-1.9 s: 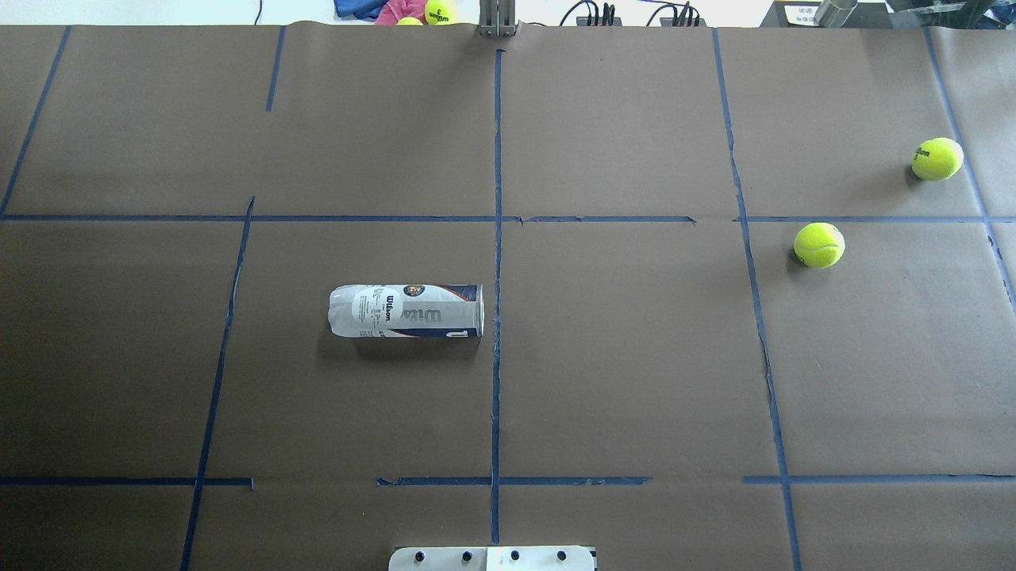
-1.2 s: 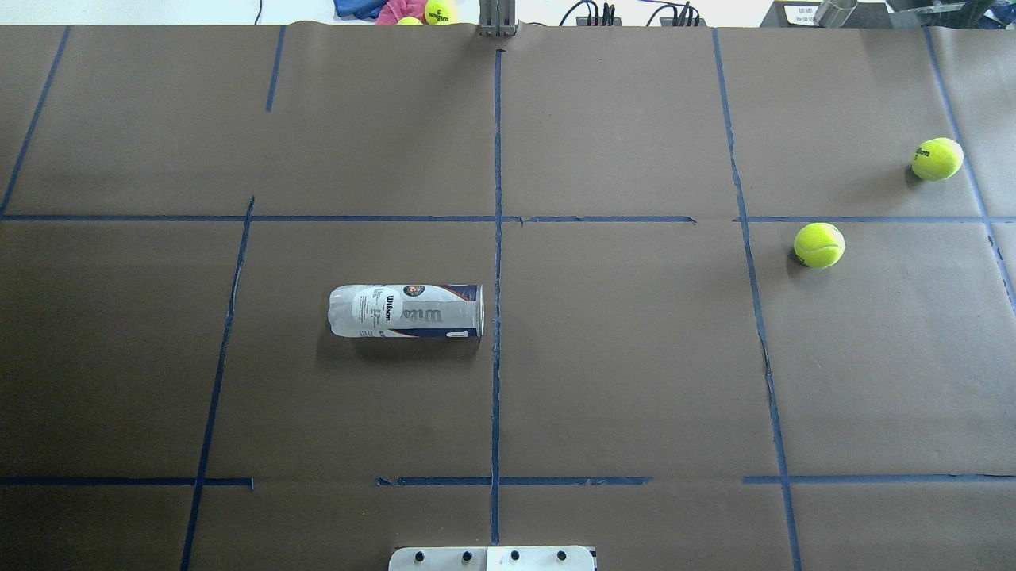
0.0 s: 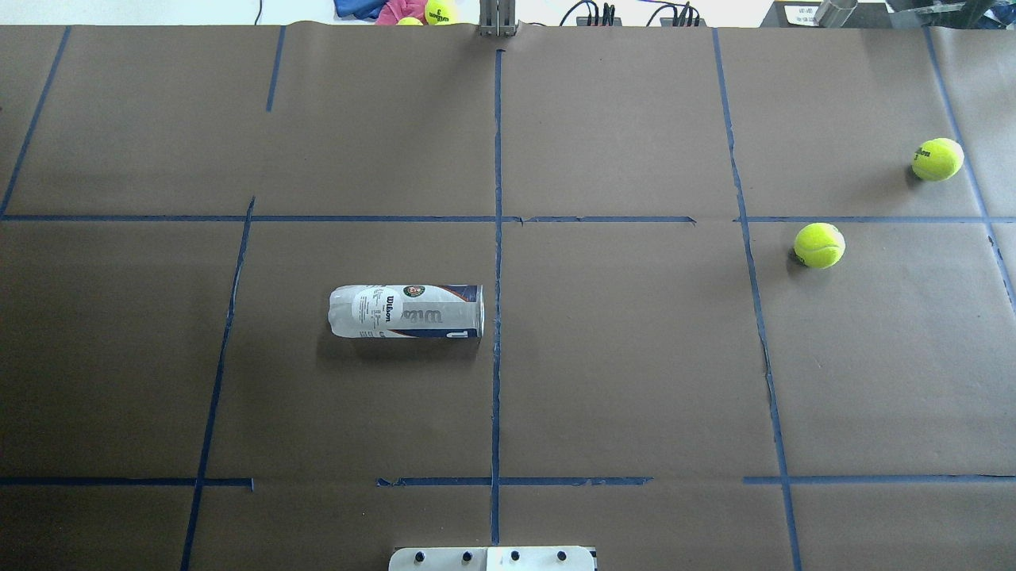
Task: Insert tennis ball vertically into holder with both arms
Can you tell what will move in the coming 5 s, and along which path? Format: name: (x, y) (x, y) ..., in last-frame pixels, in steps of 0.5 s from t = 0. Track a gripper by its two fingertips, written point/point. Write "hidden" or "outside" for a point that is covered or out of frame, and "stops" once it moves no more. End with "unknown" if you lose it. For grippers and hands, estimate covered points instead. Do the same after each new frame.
robot's left gripper: outside/(14, 114) (173, 72)/(204, 118) (336, 139)/(360, 193) (436, 195)/(452, 258) (459, 233)/(465, 297) (459, 262)/(462, 324) (454, 275)/(456, 335) (456, 282)/(458, 341) (456, 288)/(458, 346) (455, 295)/(457, 349) (461, 287)/(463, 331)

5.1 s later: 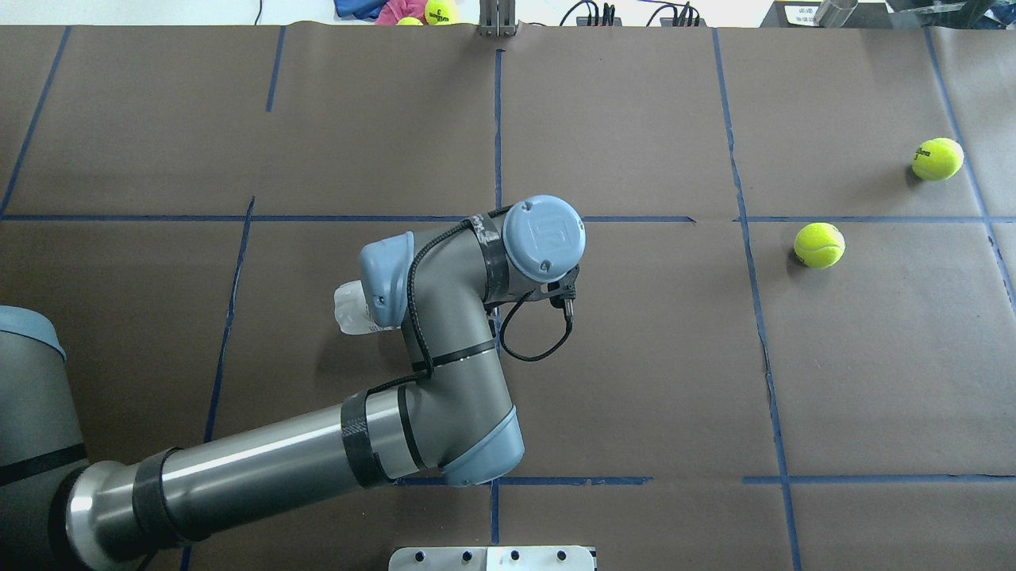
Wilson tennis ball can: (414, 298) (446, 248) (493, 185) (481, 193) (493, 224) (492, 252) stops
robot's left gripper: (464, 280)/(466, 325) (491, 200)/(500, 249) (525, 142)/(544, 191) (501, 151)/(521, 198) (506, 183)/(526, 230) (502, 218)/(524, 262) (498, 224)/(522, 272) stops
robot's right gripper: outside outside outside outside outside outside outside outside (933, 184)/(985, 169) (834, 205)/(886, 188) (809, 230)/(859, 211)

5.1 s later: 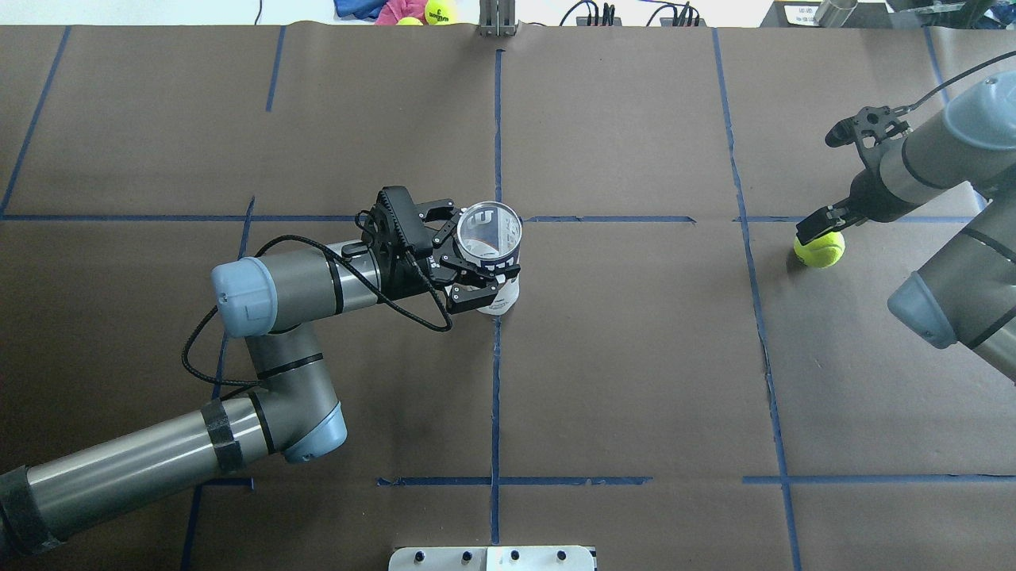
yellow tennis ball: (819, 244) (819, 244) (811, 237) (764, 198) (696, 180) (604, 183) (496, 181) (483, 195) hidden hidden hidden
robot's right gripper: (807, 234)/(858, 215) (797, 249)/(840, 231) (787, 237)/(822, 223) (735, 195)/(774, 186) (670, 170)/(718, 167) (568, 174)/(623, 178) (467, 172)/(522, 179) (460, 189)/(513, 195) (452, 191)/(526, 198) (464, 195)/(540, 202) (577, 152)/(651, 149)

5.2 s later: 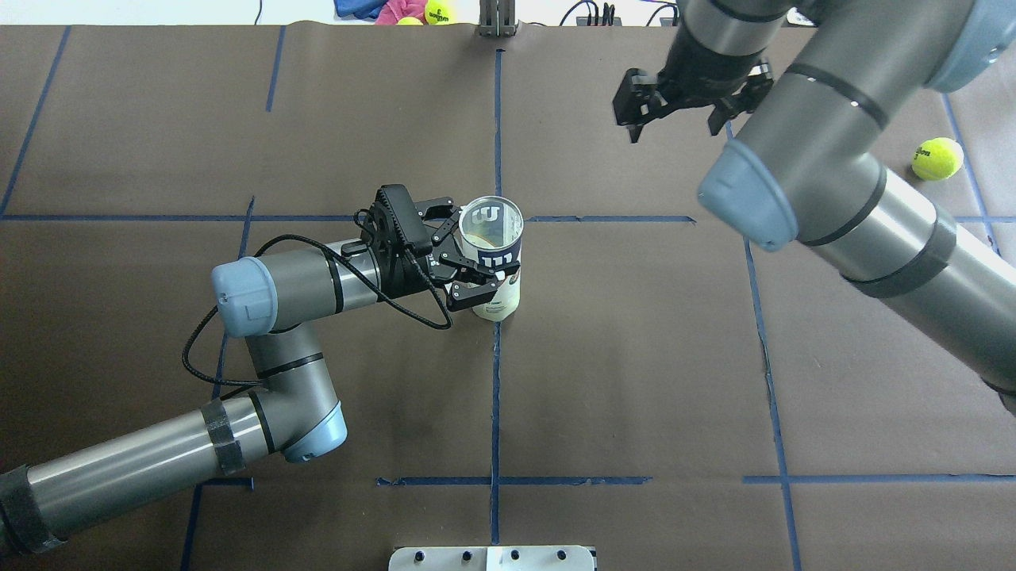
yellow tennis ball with logo: (937, 159) (937, 159) (937, 159) (937, 159) (937, 159) (937, 159) (932, 147) (913, 124) (858, 101) (773, 123) (656, 174)
robot's right gripper: (662, 126)/(734, 114) (827, 96)/(889, 71) (899, 121)/(948, 95) (939, 146)/(984, 119) (942, 162)/(986, 134) (937, 172)/(980, 142) (937, 163)/(968, 141) (905, 132)/(938, 113) (844, 100)/(882, 88) (738, 126)/(787, 121) (566, 197)/(619, 199)

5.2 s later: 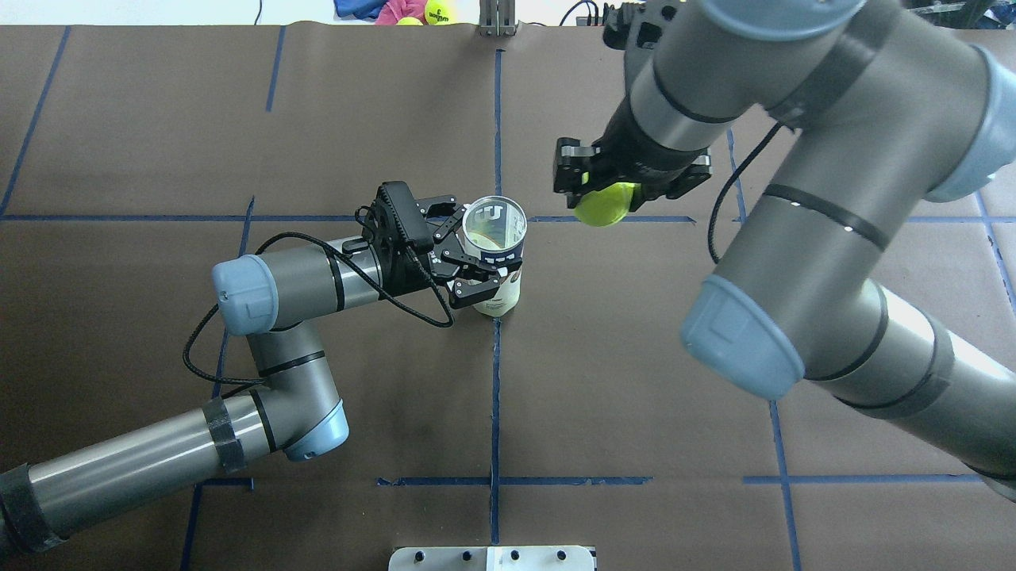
yellow tennis ball with logo: (603, 197) (568, 214) (532, 232) (497, 250) stops
robot's left gripper: (501, 220)/(526, 266) (502, 221)/(526, 266) (502, 221)/(526, 267) (502, 220)/(526, 266) (501, 205)/(529, 258) (504, 181)/(535, 241) (465, 109)/(502, 165) (391, 51)/(430, 100) (276, 25)/(319, 64) (176, 21)/(226, 54) (64, 41)/(116, 76)
robot's right gripper: (509, 203)/(564, 206) (463, 209)/(518, 212) (452, 207)/(530, 210) (461, 199)/(539, 200) (563, 158)/(637, 152) (698, 127)/(767, 109) (841, 103)/(905, 76) (972, 102)/outside outside outside outside

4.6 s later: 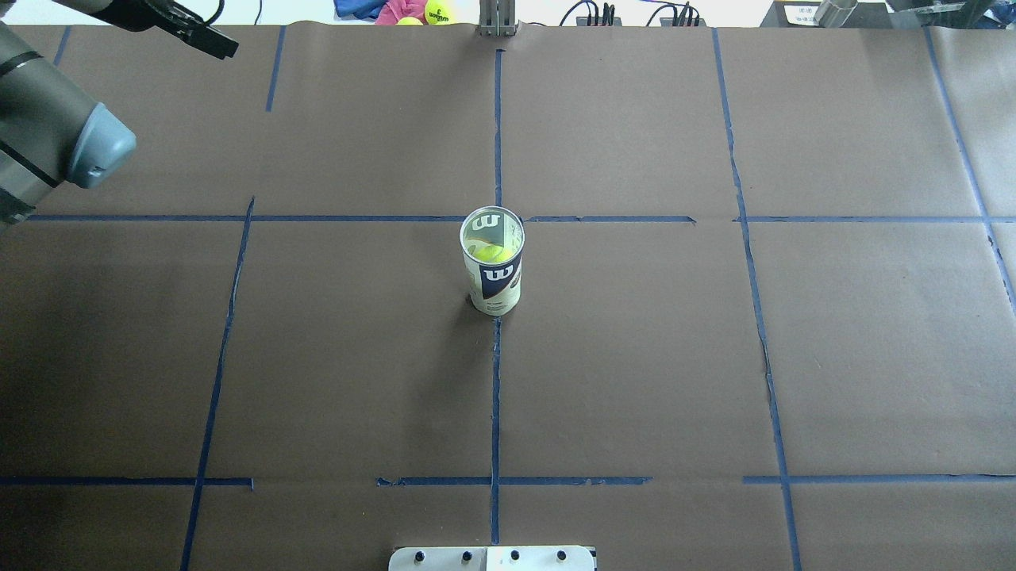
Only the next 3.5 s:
robot's left gripper: (166, 22)/(216, 55) (47, 44)/(100, 77) outside outside outside stops

